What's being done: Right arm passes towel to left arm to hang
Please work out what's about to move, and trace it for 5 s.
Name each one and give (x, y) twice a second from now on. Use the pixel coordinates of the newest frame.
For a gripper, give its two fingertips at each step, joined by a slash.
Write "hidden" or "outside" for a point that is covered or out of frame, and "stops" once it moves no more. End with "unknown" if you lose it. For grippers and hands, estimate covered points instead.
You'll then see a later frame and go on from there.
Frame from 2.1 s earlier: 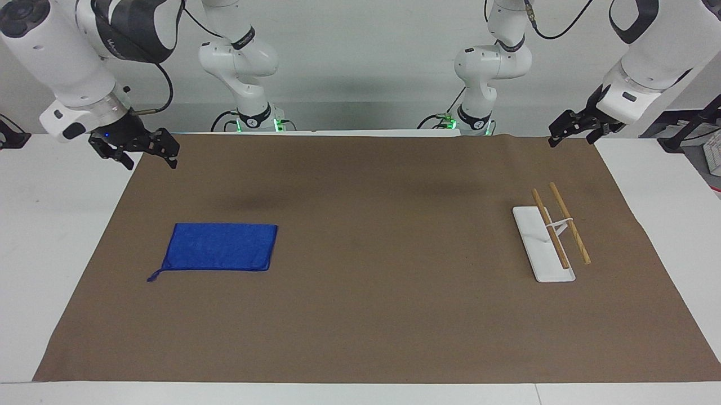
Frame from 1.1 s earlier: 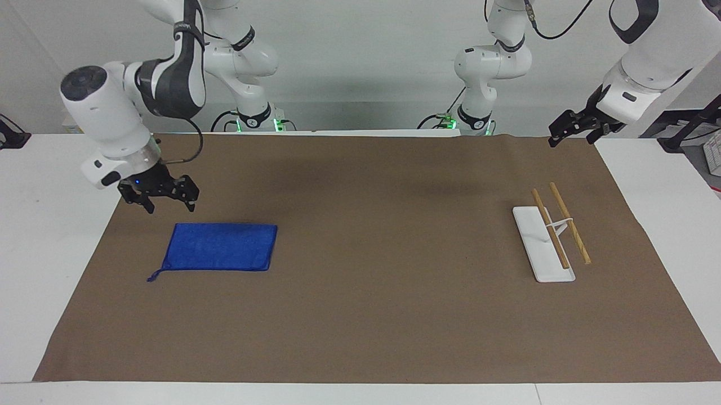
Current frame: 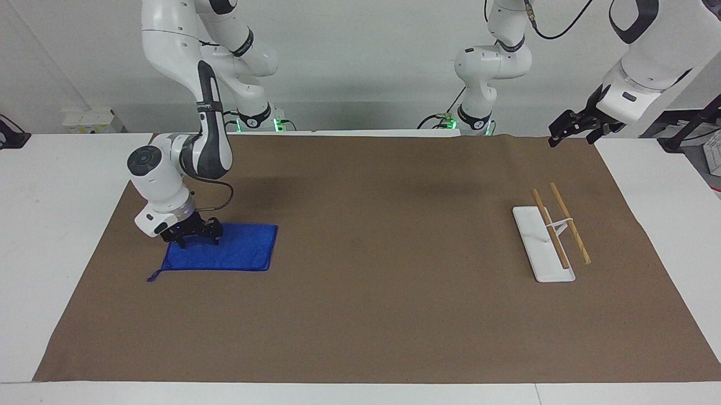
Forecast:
blue towel: (221, 247) (220, 247) (227, 245) (272, 233) (352, 210) (431, 186) (470, 163) stops
robot's left gripper: (554, 144)/(590, 140) (554, 144)/(590, 140) (554, 144)/(590, 140) (554, 144)/(589, 140) (552, 152)/(579, 138) (526, 180)/(524, 154) (517, 180)/(507, 152) (507, 177)/(498, 148) (494, 173)/(485, 144) (495, 174)/(487, 152) (491, 168)/(491, 168)
robot's right gripper: (186, 247)/(216, 244) (192, 247)/(212, 245) (204, 245)/(206, 245) (257, 216)/(259, 216) (352, 194)/(354, 195) (433, 172)/(435, 173) (470, 148)/(472, 148) stops

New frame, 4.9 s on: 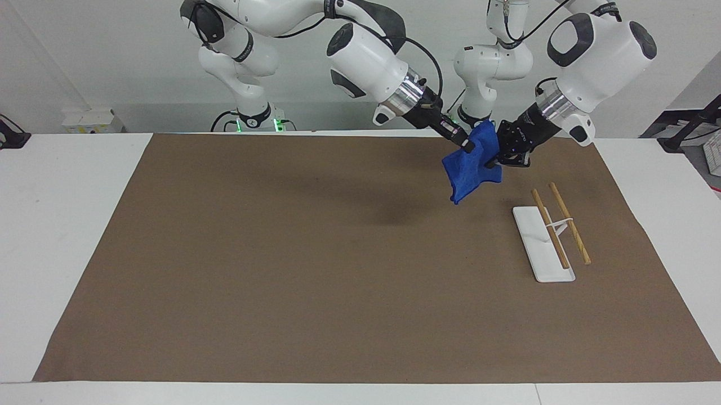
blue towel: (472, 163) (474, 163) (479, 185) (510, 203) (534, 216) (543, 226) (556, 226) (568, 228) (575, 228) (581, 224) (583, 220)
robot's left gripper: (489, 168)/(488, 166) (495, 169)/(495, 168) (499, 172)/(499, 171) (532, 181)/(532, 181) (550, 200)/(550, 200) (560, 217)/(560, 217) (577, 218)/(577, 217) (596, 221)/(596, 221) (612, 219)/(612, 219) (617, 215)/(617, 215) (624, 209)/(624, 209)
robot's right gripper: (471, 149)/(472, 149) (471, 148)/(473, 149) (456, 147)/(474, 153) (349, 186)/(382, 187) (208, 190)/(245, 190) (150, 172)/(189, 177) stops

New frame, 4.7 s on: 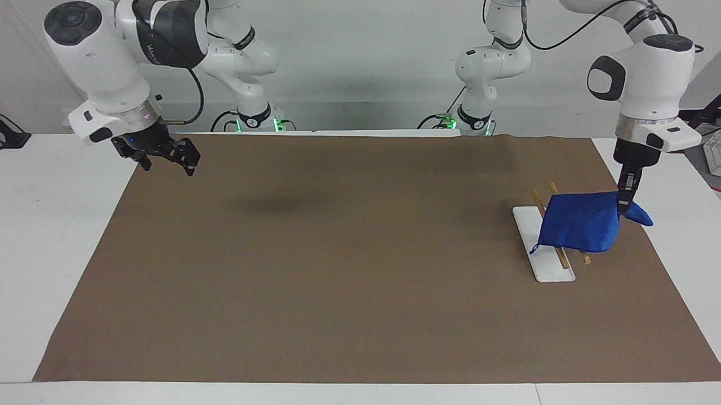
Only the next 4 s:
blue towel: (586, 220) (581, 220) (573, 221) (564, 223) (555, 230) stops
robot's left gripper: (624, 210)/(624, 209) (621, 210)/(621, 209) (611, 211)/(611, 210) (600, 207)/(599, 207) (609, 205)/(601, 189) (641, 188)/(638, 163) (614, 176)/(634, 155) (574, 159)/(608, 150) (551, 153)/(586, 150)

